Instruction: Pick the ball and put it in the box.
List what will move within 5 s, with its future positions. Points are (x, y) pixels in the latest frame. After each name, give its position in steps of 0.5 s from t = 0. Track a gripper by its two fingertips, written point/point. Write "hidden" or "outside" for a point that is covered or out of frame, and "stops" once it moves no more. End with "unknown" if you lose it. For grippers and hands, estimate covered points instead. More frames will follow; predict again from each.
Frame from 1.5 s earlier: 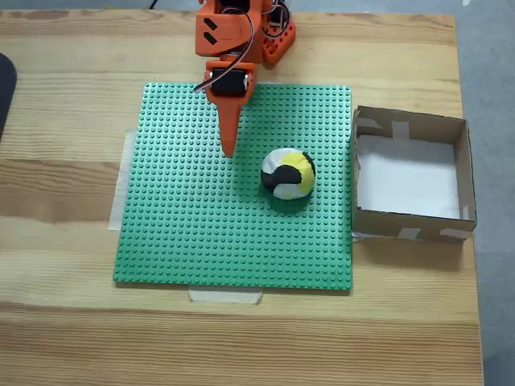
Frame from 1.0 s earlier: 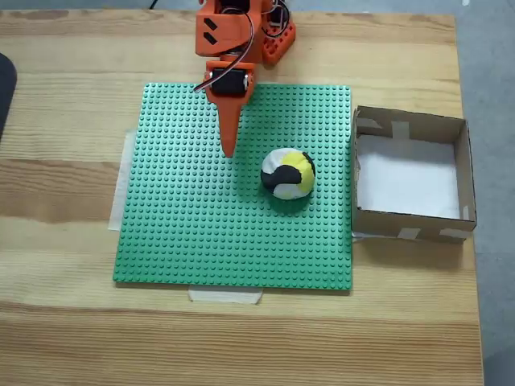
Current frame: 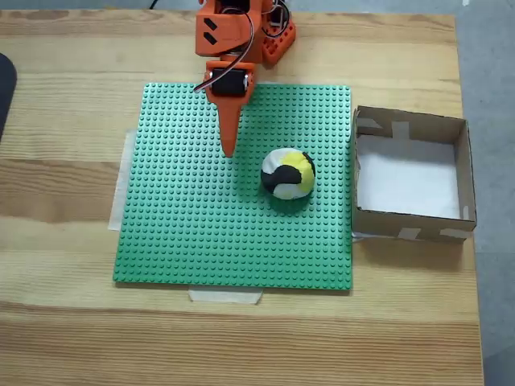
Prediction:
orange gripper: (229, 156)/(229, 154) (229, 156)/(229, 154) (229, 156)/(229, 154) (229, 156)/(229, 154) (228, 156)/(229, 154) (226, 155)/(227, 153) (222, 149)/(223, 147) (224, 142)/(225, 139) (247, 142)/(247, 140) (269, 143)/(268, 140) (283, 149)/(281, 143)

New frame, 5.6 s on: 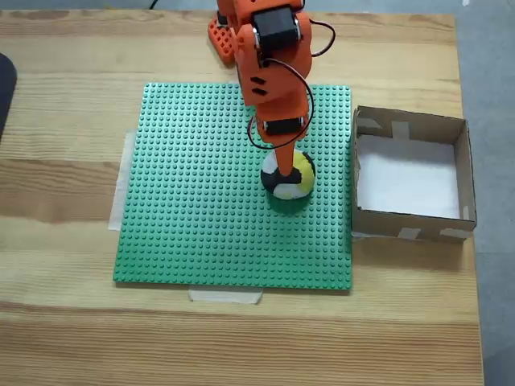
yellow, black and white ball: (288, 174) (288, 174) (288, 174) (288, 174) (288, 174) (288, 172) (292, 169) (303, 163) (315, 158) (358, 136) (397, 118)
orange gripper: (286, 175)/(282, 150) (286, 181)/(282, 153) (287, 186)/(283, 156) (287, 189)/(283, 159) (287, 188)/(283, 160) (287, 181)/(284, 160) (291, 173)/(288, 157) (303, 167)/(299, 152) (314, 160)/(309, 147) (358, 138)/(351, 128) (397, 120)/(389, 113)

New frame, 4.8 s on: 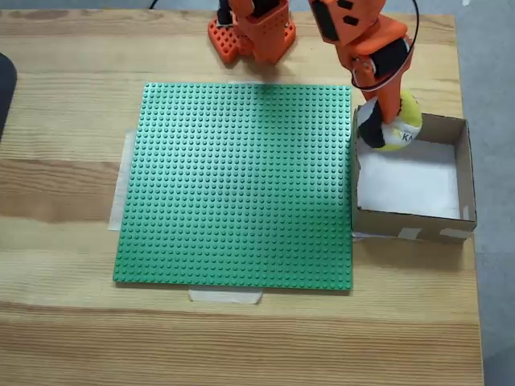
yellow, black and white ball: (389, 120) (410, 116) (424, 137) (419, 147) (414, 158) (411, 173) (410, 183) stops
orange gripper: (389, 122)/(381, 115) (410, 117)/(401, 111) (425, 138)/(415, 131) (420, 148)/(411, 140) (415, 155)/(407, 146) (412, 151)/(405, 144) (389, 141)/(385, 136) (326, 128)/(325, 126) (270, 127)/(270, 124) (243, 135)/(244, 132) (234, 148)/(235, 145)

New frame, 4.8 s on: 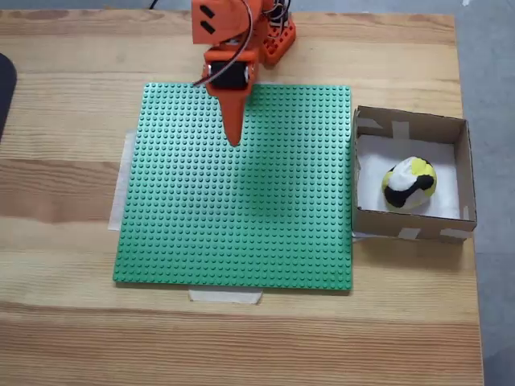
orange gripper: (234, 146)/(235, 143) (235, 151)/(236, 148) (236, 156)/(236, 153) (234, 156)/(235, 154) stops

